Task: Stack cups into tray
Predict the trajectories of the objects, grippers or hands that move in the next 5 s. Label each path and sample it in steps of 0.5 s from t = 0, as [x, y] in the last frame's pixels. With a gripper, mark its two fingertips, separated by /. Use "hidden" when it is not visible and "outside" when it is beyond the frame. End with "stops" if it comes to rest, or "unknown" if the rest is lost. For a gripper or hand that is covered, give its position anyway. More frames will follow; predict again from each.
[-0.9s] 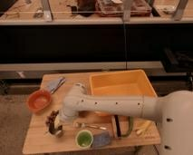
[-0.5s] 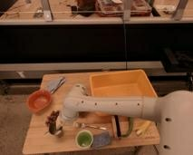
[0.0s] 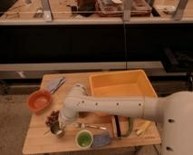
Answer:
small metal cup: [57, 130] [56, 126] [65, 122] [76, 121] [82, 124] [84, 129] [84, 131] [86, 137] stops
robot's right gripper: [64, 127]/[62, 127] [63, 126]/[62, 126] [72, 118]/[70, 118] [85, 118]/[84, 118] [95, 122]/[93, 122] [94, 128]/[92, 128] [98, 129]/[84, 132] [101, 129]/[80, 132] [104, 131]/[82, 129] [107, 138]/[85, 131] [106, 145]/[85, 135]

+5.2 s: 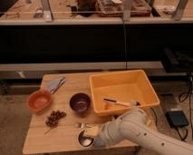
small metal cup: [86, 138] [86, 138] [86, 138] [86, 138] [85, 130] [85, 121] [91, 109] [106, 90] [118, 76] [114, 79] [103, 86]
white cup with green interior: [86, 139] [86, 139] [86, 139] [86, 139] [85, 130] [85, 122] [90, 109] [106, 91] [118, 77] [113, 80] [103, 87]
robot's right gripper: [105, 144]/[85, 134] [99, 140]/[84, 133] [98, 140]/[83, 134] [94, 140]/[85, 137] [90, 138]/[87, 138] [90, 130]/[88, 130] [95, 109]/[93, 108] [110, 85]/[109, 83] [124, 81]/[122, 78] [120, 84]/[118, 82] [107, 92]/[103, 87]

